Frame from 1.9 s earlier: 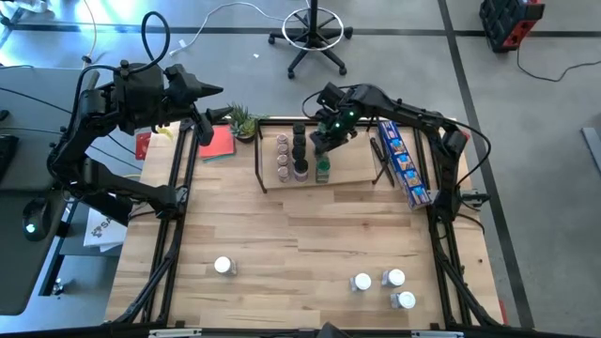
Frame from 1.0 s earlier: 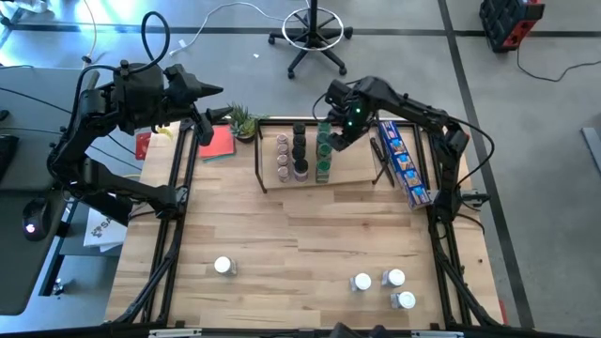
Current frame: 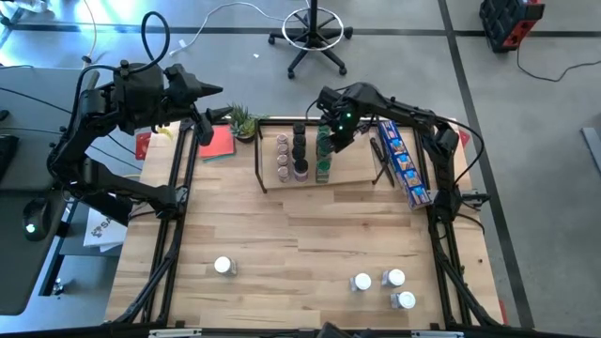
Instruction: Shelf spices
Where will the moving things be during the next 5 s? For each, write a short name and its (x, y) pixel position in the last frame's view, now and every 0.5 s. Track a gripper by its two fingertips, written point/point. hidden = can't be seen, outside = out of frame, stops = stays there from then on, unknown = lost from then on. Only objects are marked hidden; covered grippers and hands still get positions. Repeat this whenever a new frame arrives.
robot's left gripper: (223, 90)/(232, 108) (223, 90)/(232, 108) (223, 90)/(232, 108) (223, 90)/(232, 108) (223, 90)/(232, 108) (223, 90)/(233, 108) (228, 99)/(235, 117) (220, 138)/(227, 153) (236, 139)/(247, 148) (234, 142)/(246, 151) (222, 147)/(233, 157)
robot's right gripper: (335, 153)/(335, 153) (331, 155)/(331, 155) (341, 147)/(341, 147) (327, 179)/(327, 179) (311, 183)/(311, 183) (318, 170)/(318, 170) (345, 150)/(345, 150) (393, 142)/(394, 142) (395, 169)/(403, 161) (391, 179)/(400, 172) (377, 168)/(387, 164)

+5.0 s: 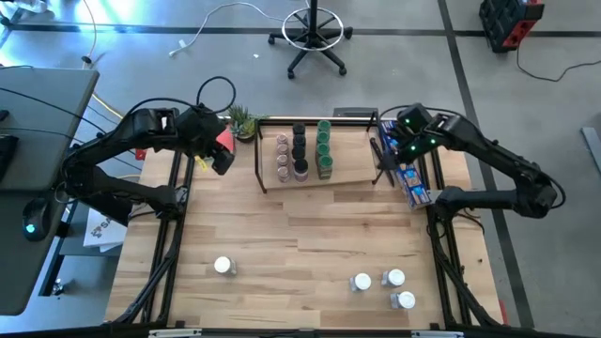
white-capped spice bottle: (360, 283) (360, 283) (360, 283) (360, 283) (360, 283) (360, 283) (360, 283) (360, 278) (360, 267) (360, 256) (348, 169)
robot's left gripper: (222, 147)/(233, 157) (220, 140)/(232, 150) (220, 139)/(232, 150) (221, 143)/(233, 153) (239, 122)/(249, 135) (240, 118)/(250, 132) (242, 124)/(251, 138) stops
robot's right gripper: (377, 168)/(387, 164) (371, 175)/(379, 170) (370, 183)/(378, 176) (386, 168)/(396, 159) (385, 186)/(393, 174) (386, 262)/(380, 243) (365, 298)/(360, 277) (365, 292)/(360, 271) (363, 294)/(359, 275) (363, 275)/(362, 262) (350, 173)/(352, 162)

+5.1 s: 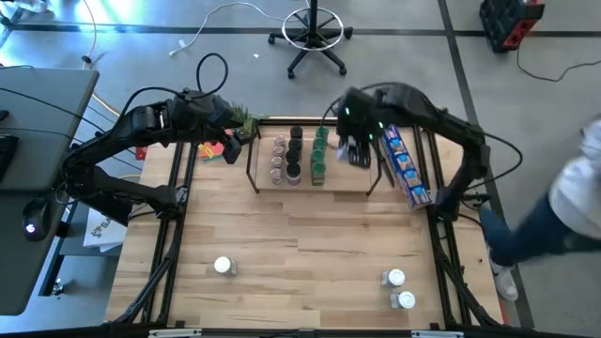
robot's right gripper: (349, 157)/(351, 146) (348, 150)/(347, 141) (346, 151)/(345, 139) (350, 148)/(351, 135) (351, 149)/(351, 136) (349, 152)/(350, 138) (345, 149)/(343, 135) (342, 150)/(339, 135) (341, 148)/(339, 138) (343, 142)/(343, 133) (345, 146)/(345, 133)

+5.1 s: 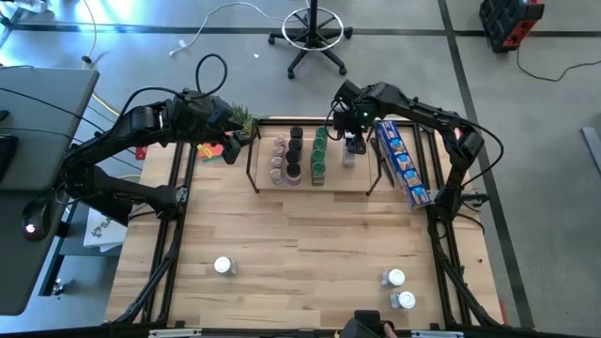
white-capped spice bottle: (348, 155) (349, 155) (349, 156) (349, 156) (349, 159) (349, 177) (349, 211) (348, 217) stops
robot's right gripper: (346, 147)/(346, 134) (346, 146)/(349, 133) (343, 143)/(354, 135) (342, 143)/(352, 133) (341, 143)/(348, 132) (343, 168)/(347, 157) (344, 205)/(346, 195) (342, 218)/(344, 202) (362, 242)/(371, 226) (350, 247)/(355, 230) (336, 232)/(347, 222)

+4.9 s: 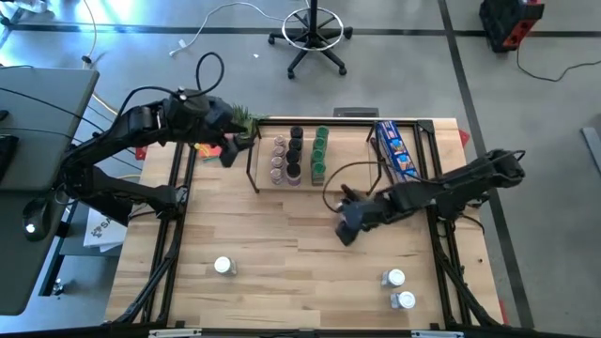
white-capped spice bottle: (348, 216) (348, 218) (347, 216) (342, 210) (338, 204) (326, 181) (302, 131) (294, 121) (291, 120) (302, 123) (329, 131)
robot's left gripper: (247, 129)/(254, 143) (249, 130)/(255, 145) (248, 130)/(255, 144) (248, 131)/(255, 144) (248, 131)/(255, 145) (262, 131)/(265, 145) (287, 120)/(292, 133) (291, 111)/(299, 127) (294, 114)/(299, 124) (297, 119)/(300, 131) (324, 132)/(324, 145)
robot's right gripper: (339, 233)/(350, 222) (331, 221)/(345, 213) (337, 216)/(351, 206) (343, 223)/(357, 213) (339, 229)/(348, 223) (324, 199)/(332, 190) (303, 130)/(313, 120) (295, 126)/(305, 115) (294, 129)/(304, 118) (294, 145)/(308, 125) (348, 137)/(366, 122)

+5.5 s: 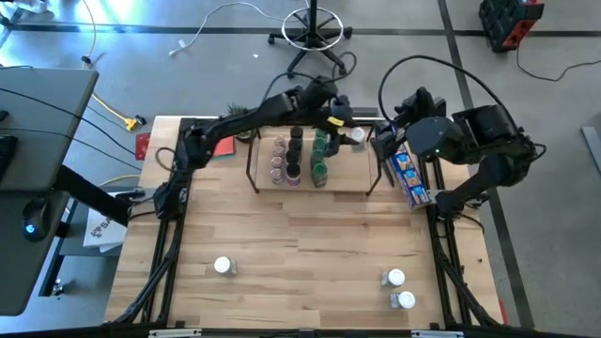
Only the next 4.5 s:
robot's left gripper: (360, 131)/(358, 143) (355, 136)/(353, 147) (357, 138)/(354, 150) (356, 132)/(354, 145) (356, 130)/(353, 144) (357, 128)/(353, 142) (345, 115)/(344, 132) (299, 98)/(301, 117) (284, 108)/(285, 126) (281, 110)/(282, 128)
robot's right gripper: (374, 123)/(395, 109) (374, 125)/(394, 111) (374, 124)/(394, 112) (374, 123)/(394, 111) (374, 121)/(394, 109) (374, 121)/(394, 110) (374, 120)/(394, 108) (365, 222)/(366, 199) (391, 283)/(395, 261) (397, 289)/(401, 267)

